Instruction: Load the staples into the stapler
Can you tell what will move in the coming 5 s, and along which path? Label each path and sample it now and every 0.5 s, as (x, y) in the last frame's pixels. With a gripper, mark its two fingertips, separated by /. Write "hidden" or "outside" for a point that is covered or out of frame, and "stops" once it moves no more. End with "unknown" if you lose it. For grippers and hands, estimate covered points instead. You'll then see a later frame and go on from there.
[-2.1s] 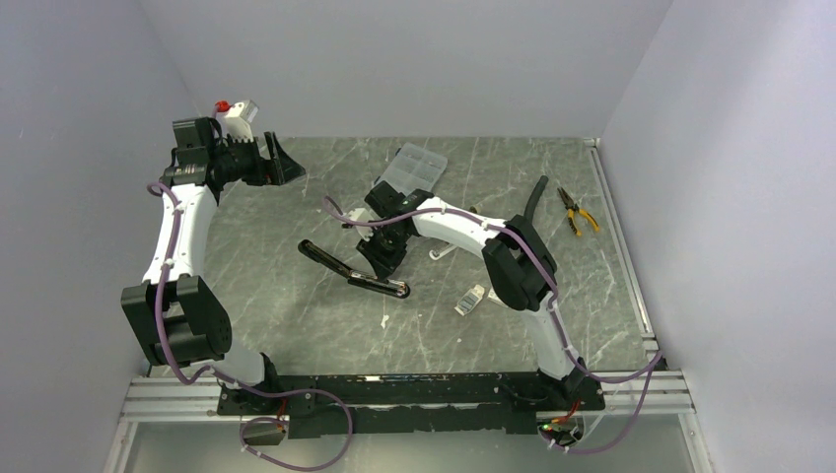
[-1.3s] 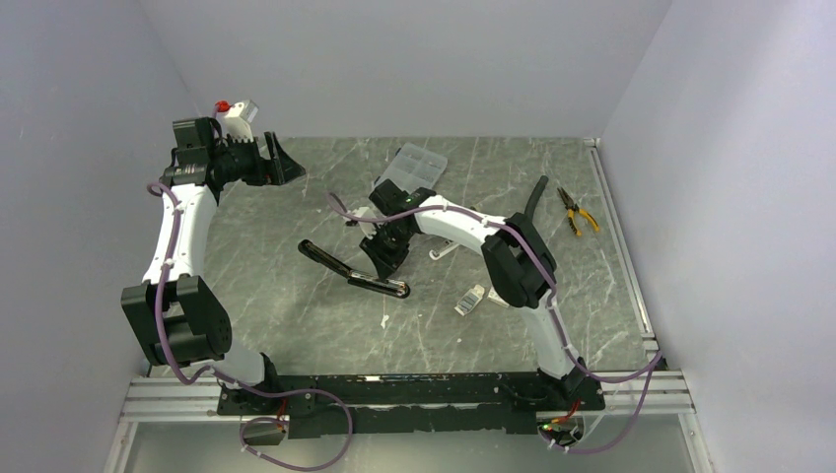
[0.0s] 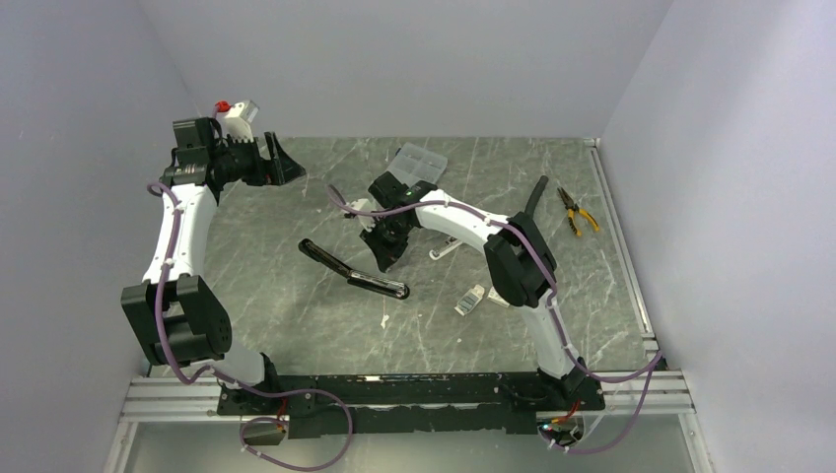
robot's left gripper: (278, 169)/(304, 170) (278, 170)/(303, 170) (277, 170)/(303, 170) (277, 170)/(303, 170) (277, 170)/(303, 170) (278, 172)/(304, 172) (278, 172)/(304, 172) (279, 173)/(304, 172) (275, 173)/(302, 172) (257, 169)/(289, 166) (258, 169)/(289, 164)
robot's right gripper: (382, 269)/(382, 268) (411, 255)/(411, 253) (412, 253)/(413, 250) (406, 262)/(410, 252) (410, 247)/(417, 236) (408, 259)/(414, 248) (411, 257)/(414, 251) (411, 256)/(413, 253) (397, 254)/(398, 250) (382, 271)/(383, 268) (380, 279)/(381, 276)

